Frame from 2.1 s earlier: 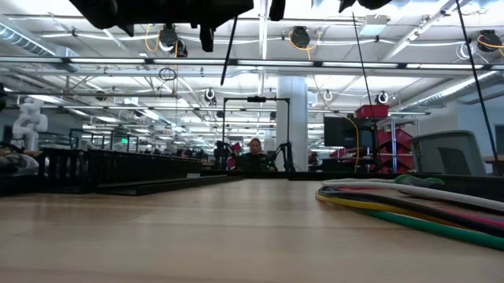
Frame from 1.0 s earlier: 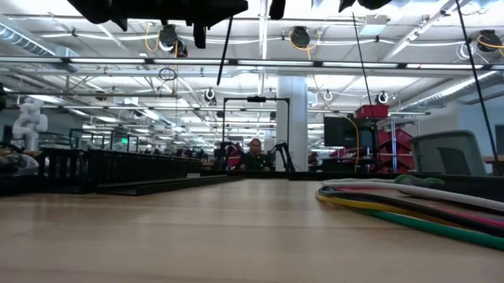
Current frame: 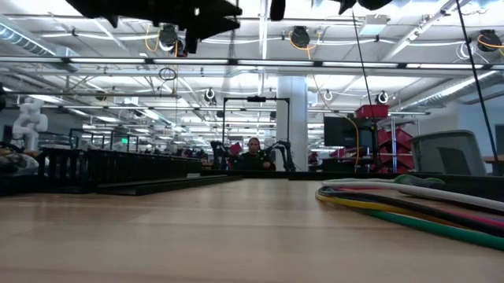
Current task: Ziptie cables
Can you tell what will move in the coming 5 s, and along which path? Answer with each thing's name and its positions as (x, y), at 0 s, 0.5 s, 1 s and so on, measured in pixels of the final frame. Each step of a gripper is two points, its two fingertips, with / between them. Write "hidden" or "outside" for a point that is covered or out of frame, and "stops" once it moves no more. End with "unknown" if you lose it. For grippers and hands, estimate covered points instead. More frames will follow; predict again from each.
black zip tie: (234, 34) (238, 52) (242, 70) (216, 22) (204, 16) (204, 23) (202, 20) (213, 6) stops
robot's left gripper: (239, 26)/(241, 15) (194, 27)/(195, 15) (188, 37)/(184, 45) (207, 20)/(199, 38) outside/(196, 10) outside/(205, 14) (205, 2)/(196, 24) outside/(200, 13) outside/(204, 14) outside/(219, 20) outside/(216, 6)
robot's right gripper: outside (247, 18)/(247, 18) (258, 38)/(258, 38) (226, 32)/(226, 32) (219, 33)/(219, 33) (217, 17)/(217, 17) (221, 21)/(221, 21) stops

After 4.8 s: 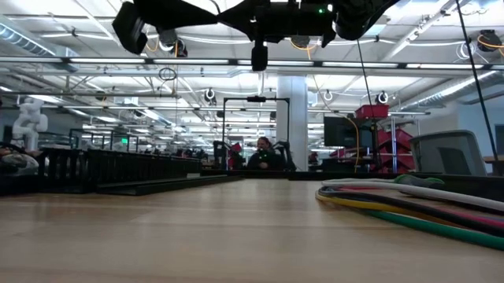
black zip tie: (213, 2) (214, 4) (207, 8) (216, 17) (222, 14) (225, 14) stops
robot's left gripper: outside/(219, 18) outside outside outside outside outside outside outside outside outside outside
robot's right gripper: (219, 19)/(219, 19) (222, 24)/(222, 24) (220, 20)/(220, 20) (221, 2)/(221, 2) (220, 14)/(220, 14) (225, 19)/(225, 19) (222, 20)/(222, 20) (222, 15)/(222, 15) stops

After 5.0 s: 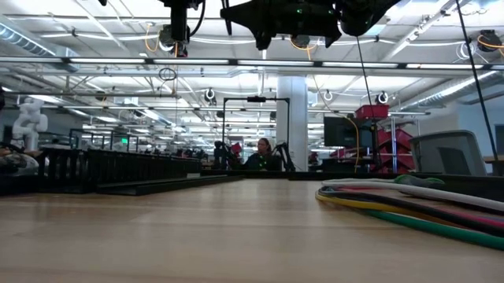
robot's left gripper: outside outside outside outside (237, 0)/(237, 0) (236, 5)/outside outside (231, 10)/outside (203, 23)/outside (217, 14)/outside (223, 5)/outside

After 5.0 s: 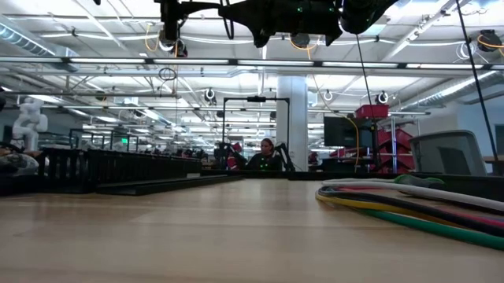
black zip tie: (228, 19) (228, 20) (228, 20) (227, 21) (226, 22) (223, 20) (219, 13) (215, 8) (218, 19) (243, 67) (268, 111)
robot's left gripper: (223, 5)/outside outside (228, 2)/outside outside outside outside (223, 6)/(223, 6) (216, 24)/(216, 24) (214, 25)/(214, 25) (210, 5)/outside outside
robot's right gripper: (220, 12)/(220, 12) (220, 14)/(220, 14) (220, 14)/(220, 14) (220, 13)/(220, 13) (220, 13)/(220, 13) (221, 11)/(221, 11) (218, 2)/(218, 2) outside outside (220, 20)/(220, 20) (280, 126)/(280, 126)

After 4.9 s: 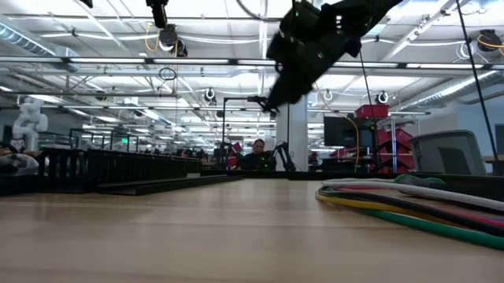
black zip tie: (263, 105) (283, 139) (279, 175) stops
multicolored cable bundle: (408, 208) (408, 208) (408, 208) (408, 208) (408, 208) (408, 208) (407, 208) (405, 209) (381, 205) (340, 202) (317, 210)
robot's left gripper: outside outside (207, 24)/(209, 9) (252, 86)/(257, 71) (317, 109)/(328, 95) (345, 160)/(360, 155) (337, 190)/(352, 189) (351, 202)/(353, 202) (337, 161)/(339, 160) (258, 143)/(259, 143) (231, 187)/(233, 186)
robot's right gripper: (266, 113)/(266, 113) (287, 135)/(287, 135) (327, 111)/(324, 109) (390, 102)/(389, 101) (411, 122)/(410, 124) (397, 108)/(397, 109) (398, 103)/(397, 104) (396, 99)/(396, 101) (379, 88)/(381, 91) (378, 88)/(380, 90) (367, 79)/(371, 82)

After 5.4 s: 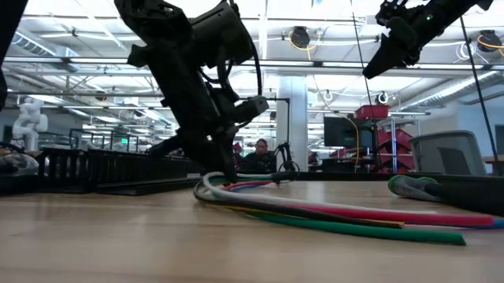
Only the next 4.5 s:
multicolored cable bundle: (324, 211) (328, 206) (320, 199) (318, 199) (317, 198) (330, 198) (310, 189) (266, 173) (259, 167) (257, 168)
robot's left gripper: (233, 183)/(235, 182) (248, 176)/(249, 175) (249, 173)/(250, 173) (240, 182)/(241, 182) (249, 172)/(251, 172) (254, 185)/(255, 184) (252, 156)/(252, 156) (234, 131)/(235, 131) (229, 122)/(229, 122) (226, 123)/(226, 123)
robot's right gripper: (363, 75)/(367, 78) (362, 73)/(366, 77) (360, 72)/(365, 76) (359, 70)/(363, 74) (358, 70)/(363, 74) (359, 70)/(363, 74) (352, 95)/(358, 103) (316, 133)/(322, 141) (297, 167)/(304, 172) (304, 181)/(309, 183)

